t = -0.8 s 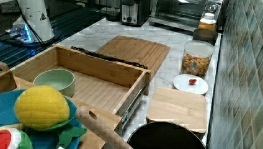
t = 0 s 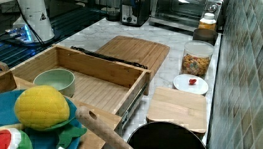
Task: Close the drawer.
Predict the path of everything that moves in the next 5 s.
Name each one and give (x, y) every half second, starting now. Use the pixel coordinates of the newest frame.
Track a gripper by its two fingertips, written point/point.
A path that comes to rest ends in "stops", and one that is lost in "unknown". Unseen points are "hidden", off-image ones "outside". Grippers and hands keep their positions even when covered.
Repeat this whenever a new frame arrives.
wooden drawer with black handle: (85, 83) (85, 83) (85, 83) (85, 83) (85, 83) (78, 90) (66, 101) (54, 111) (44, 121) (41, 125) (41, 125)
black robot gripper: outside (137, 32)/(138, 31) (131, 43)/(133, 42) (126, 51)/(127, 50) (120, 59)/(121, 58) (112, 68)/(113, 66) (102, 77)/(104, 75) (92, 86)/(94, 85) (81, 96)/(83, 94) (77, 100)/(79, 98) (77, 100)/(79, 98)

